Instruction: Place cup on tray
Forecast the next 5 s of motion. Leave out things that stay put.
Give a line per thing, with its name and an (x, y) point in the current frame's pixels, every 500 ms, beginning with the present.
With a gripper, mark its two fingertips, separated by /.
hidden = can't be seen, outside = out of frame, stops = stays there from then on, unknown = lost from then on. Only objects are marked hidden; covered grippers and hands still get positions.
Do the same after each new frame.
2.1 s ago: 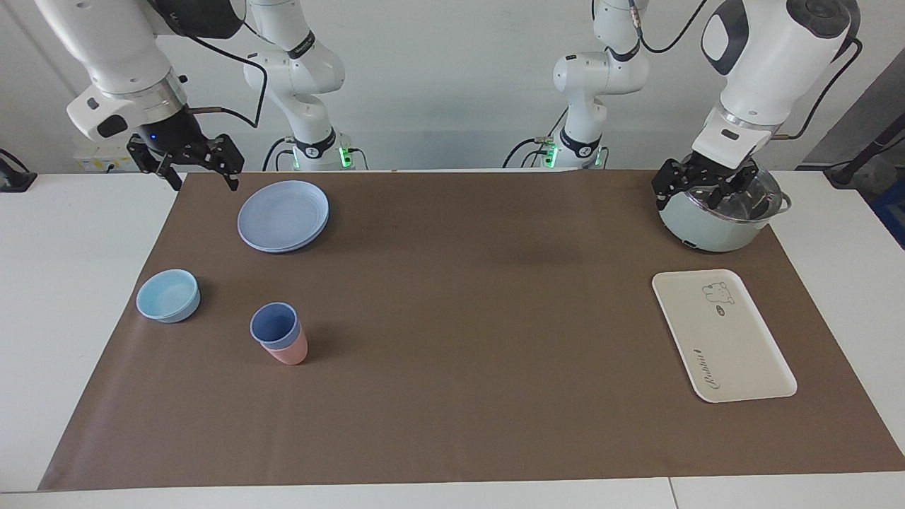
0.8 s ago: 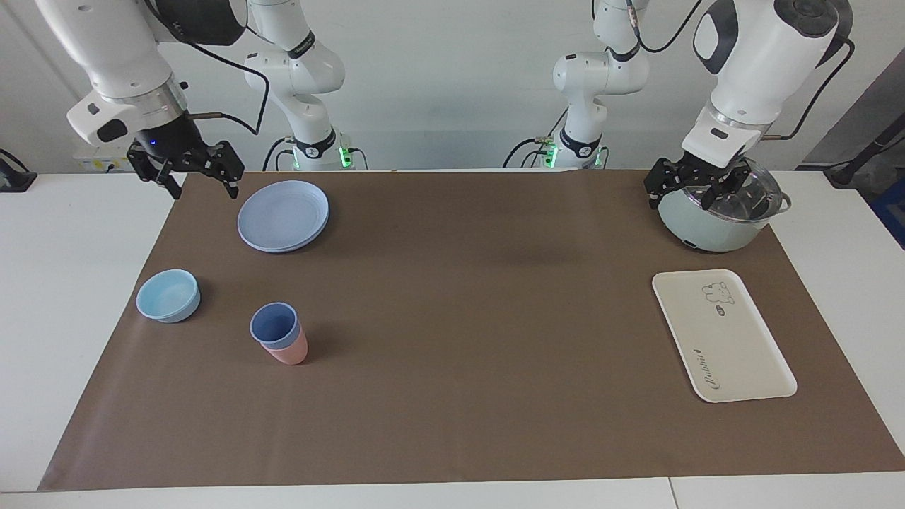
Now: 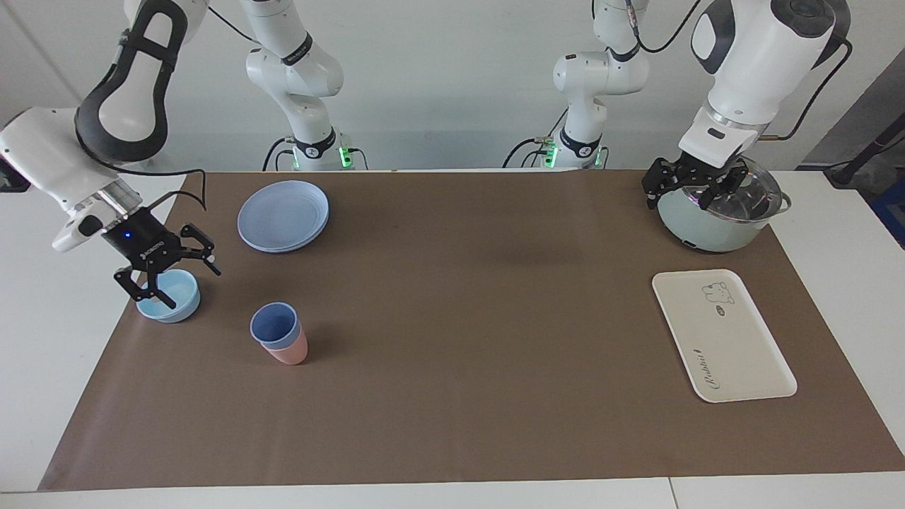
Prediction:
blue cup: (279, 331) (279, 331) (279, 331) (280, 331) (281, 331) (285, 329) (296, 321) (328, 291) (368, 259) (400, 240) (409, 233)
pink cup: (283, 338) (283, 338) (283, 338) (284, 338) (285, 338) (289, 338) (299, 328) (327, 300) (360, 267) (384, 247) (390, 240)
robot's left gripper: (653, 205)/(701, 205) (654, 205)/(702, 205) (654, 205)/(702, 204) (653, 205)/(702, 204) (657, 205)/(705, 204) (656, 205)/(704, 204) (655, 205)/(703, 204) (641, 208)/(687, 211) (584, 217)/(617, 227) (494, 241)/(523, 253) (437, 247)/(464, 258)
robot's right gripper: (184, 318)/(225, 286) (211, 339)/(247, 305) (235, 349)/(268, 316) (262, 351)/(293, 318) (269, 353)/(302, 321) (282, 355)/(313, 324) (287, 356)/(317, 329) (310, 321)/(341, 292) (355, 284)/(382, 255) (375, 263)/(397, 236) (385, 257)/(404, 231)

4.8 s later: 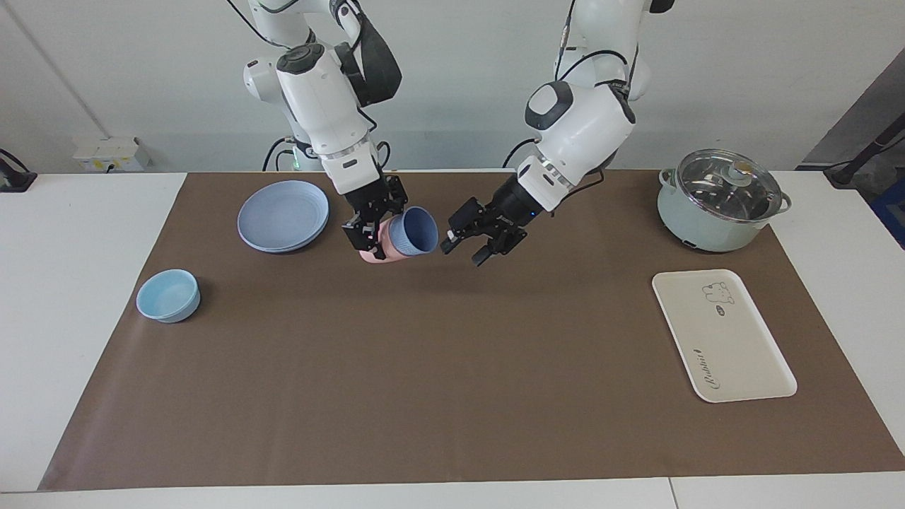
blue cup: (409, 233) (410, 232) (410, 232) (412, 233) (416, 232) (468, 244) (628, 289) (728, 311) (744, 319) (740, 325) (740, 325)
pink cup: (389, 240) (392, 239) (392, 239) (390, 239) (392, 239) (391, 238) (345, 258) (300, 291) (270, 318) (257, 331) (265, 331)
robot's left gripper: (446, 249)/(475, 262) (422, 241)/(447, 251) (421, 236)/(438, 243) (433, 242)/(436, 243) (436, 238)/(439, 239) (533, 267)/(535, 267) (670, 301)/(672, 301) (769, 302)/(771, 302) (768, 314)/(770, 314) (761, 317)/(779, 315) (760, 299)/(783, 300)
robot's right gripper: (383, 258)/(403, 232) (387, 256)/(406, 230) (387, 257)/(406, 230) (385, 257)/(405, 231) (387, 257)/(406, 230) (384, 257)/(404, 231) (342, 275)/(371, 248) (276, 309)/(310, 278) (260, 346)/(293, 317) (249, 352)/(278, 323) (257, 351)/(286, 323)

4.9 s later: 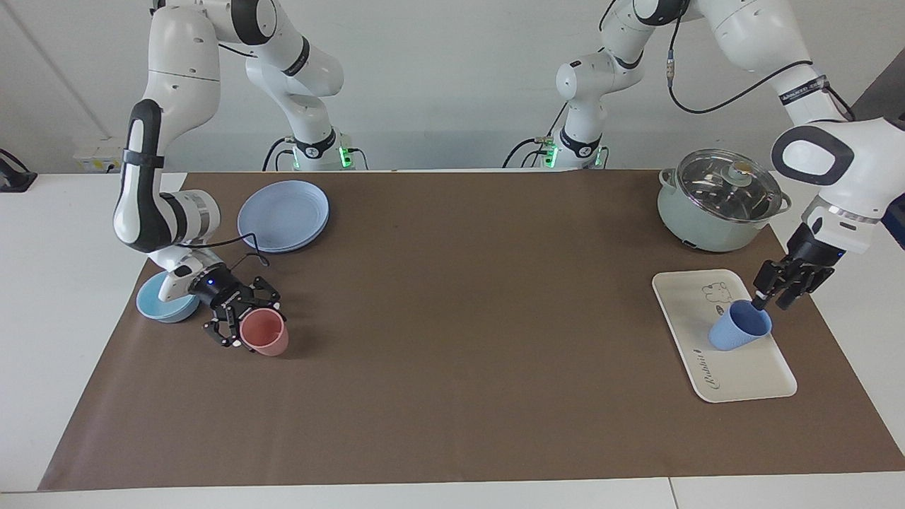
robot's left gripper: (760, 308)/(783, 307) (742, 260)/(771, 261) (711, 232)/(745, 231) (702, 213)/(736, 212) (687, 214)/(718, 213) (685, 214)/(716, 213) (683, 212)/(730, 210) (683, 212)/(730, 210) (684, 212)/(731, 210) (690, 208)/(737, 206) (695, 203)/(744, 200)
robot's right gripper: (257, 351)/(286, 323) (254, 352)/(287, 320) (253, 350)/(286, 317) (245, 345)/(280, 312) (224, 322)/(261, 287) (198, 285)/(238, 251) (192, 257)/(241, 233) (242, 234)/(291, 223) (197, 167)/(252, 161) (189, 179)/(243, 175) (180, 179)/(234, 176)

